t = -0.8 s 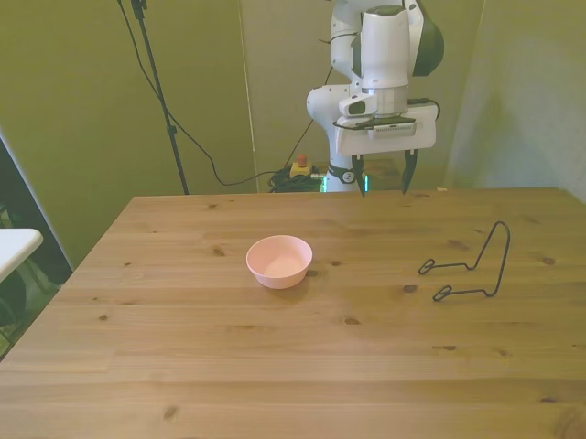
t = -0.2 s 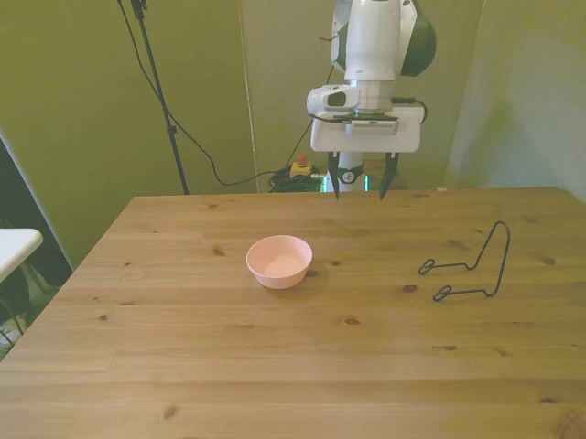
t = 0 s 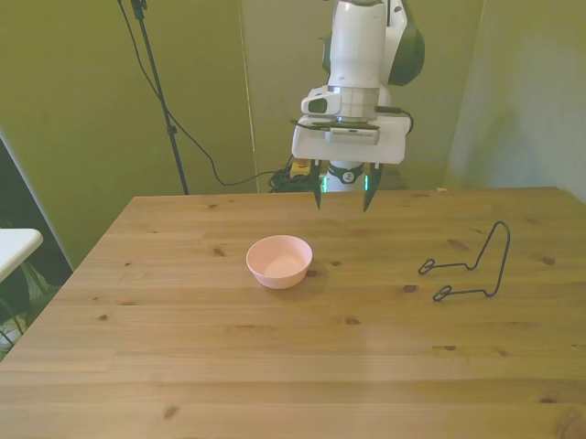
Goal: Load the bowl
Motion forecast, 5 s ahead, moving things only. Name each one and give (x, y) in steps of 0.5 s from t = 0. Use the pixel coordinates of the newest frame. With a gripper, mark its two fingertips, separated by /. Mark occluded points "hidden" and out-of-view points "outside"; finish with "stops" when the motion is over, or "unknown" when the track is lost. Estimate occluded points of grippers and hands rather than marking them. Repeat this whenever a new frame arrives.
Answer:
pink bowl: (279, 262) (279, 262) (279, 262) (279, 262) (278, 262) (277, 263) (327, 245) (394, 239) (437, 239) (460, 237) (468, 246)
gripper: (320, 204)/(361, 207) (288, 237)/(329, 244) (279, 256)/(319, 264) (281, 262)/(320, 270) (288, 265)/(312, 270) (299, 267)/(307, 269) (347, 250)/(348, 250) (421, 227)/(421, 227) (474, 210)/(474, 210) (483, 214)/(483, 214) (494, 219)/(494, 219)

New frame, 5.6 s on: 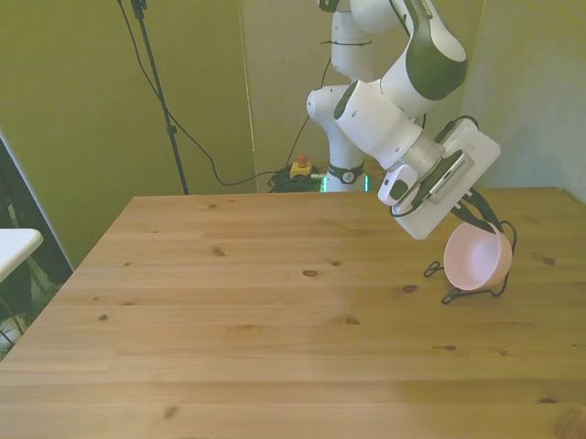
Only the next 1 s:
gripper: (495, 229)/(495, 229) (487, 235)/(487, 235) (474, 224)/(485, 214)

